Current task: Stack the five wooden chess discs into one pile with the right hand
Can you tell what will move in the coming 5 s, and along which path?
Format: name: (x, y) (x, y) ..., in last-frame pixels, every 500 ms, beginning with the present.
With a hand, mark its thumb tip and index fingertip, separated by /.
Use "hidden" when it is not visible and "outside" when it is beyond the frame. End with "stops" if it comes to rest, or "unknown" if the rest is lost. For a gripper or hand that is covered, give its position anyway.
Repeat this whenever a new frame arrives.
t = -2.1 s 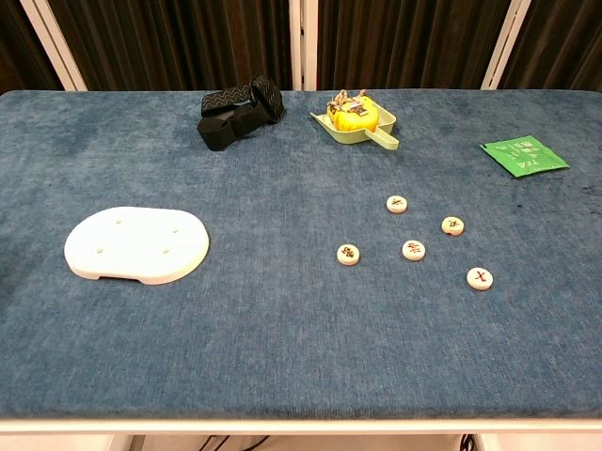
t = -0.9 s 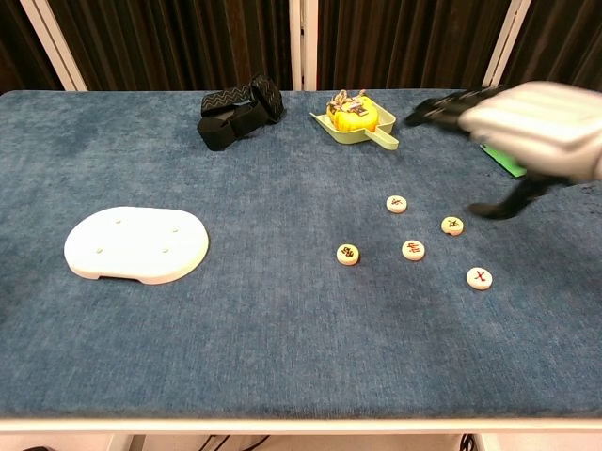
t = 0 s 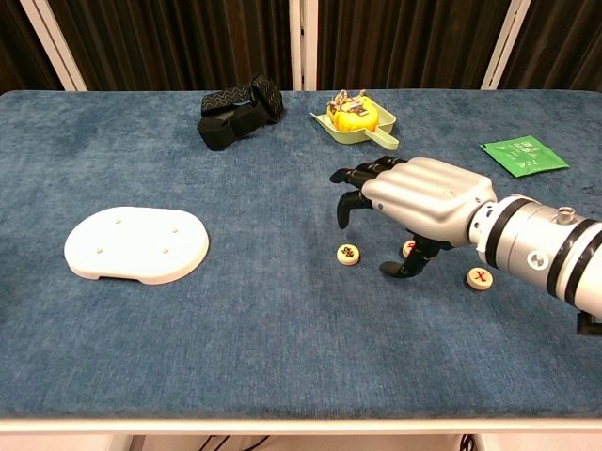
wooden disc with dense black character: (348, 255) (348, 255) (350, 255) (380, 227) (418, 235) (416, 241) stops
right robot hand: (382, 268)/(342, 225) (362, 267)/(337, 241) (358, 265)/(343, 247) (388, 238)/(373, 220) (426, 245)/(409, 227) (424, 252)/(407, 235) (427, 256)/(410, 239) (424, 257)/(405, 237) (430, 252)/(403, 227) (470, 246)/(438, 215) (510, 283)/(475, 250)

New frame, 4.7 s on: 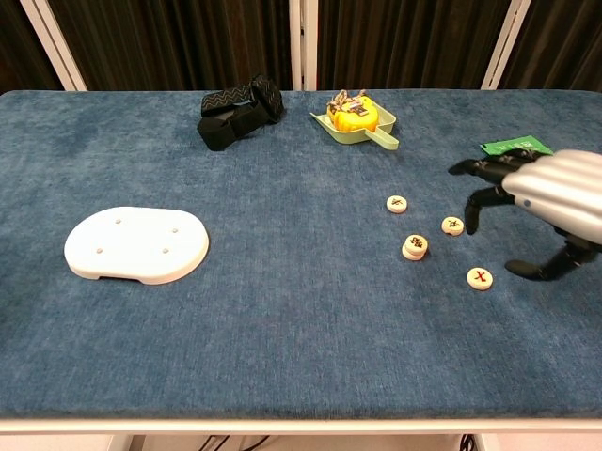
wooden disc with red cross: (480, 278) (480, 278) (481, 279) (481, 275) (446, 235) (425, 232) (420, 237) stops
right robot hand: (507, 266)/(471, 232) (513, 295)/(478, 261) (501, 293)/(476, 266) (489, 287)/(473, 266) (455, 247)/(438, 226) (433, 243)/(416, 222) (428, 247)/(412, 227) (428, 249)/(412, 228) (436, 243)/(411, 218) (454, 240)/(428, 212) (464, 240)/(442, 214)

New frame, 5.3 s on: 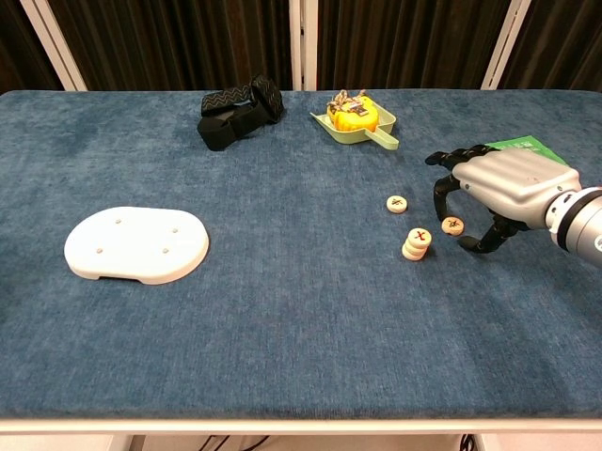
chipped wooden disc with black mark: (452, 225) (454, 218) (433, 221) (428, 228) (424, 231) stops
wooden disc with thin dark mark: (397, 204) (397, 204) (397, 204) (397, 204) (397, 204) (397, 204) (397, 204) (397, 204) (395, 203) (403, 196) (423, 197)
right robot hand: (459, 241)/(443, 219) (460, 230)/(445, 211) (440, 234)/(421, 214) (435, 240)/(417, 222) (432, 243)/(413, 223) (432, 227)/(409, 202) (425, 203)/(404, 177) (409, 207)/(391, 184) (401, 213)/(388, 195) (409, 205)/(396, 187) (431, 206)/(414, 187)

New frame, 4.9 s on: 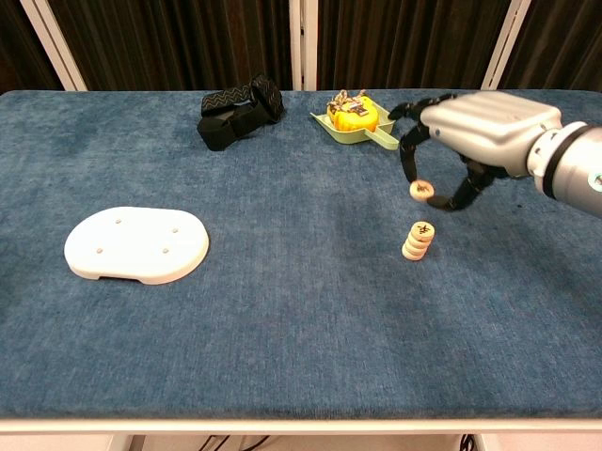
wooden disc with thin dark mark: (421, 191) (431, 222) (423, 224) (424, 225) (422, 225) stops
right robot hand: (429, 200)/(413, 181) (439, 231)/(420, 211) (431, 234)/(414, 214) (433, 233)/(414, 212) (441, 226)/(412, 197) (466, 217)/(434, 213) (479, 210)/(443, 230) (472, 212)/(434, 231) (468, 212)/(429, 228) (470, 206)/(431, 223) (488, 182)/(445, 200)

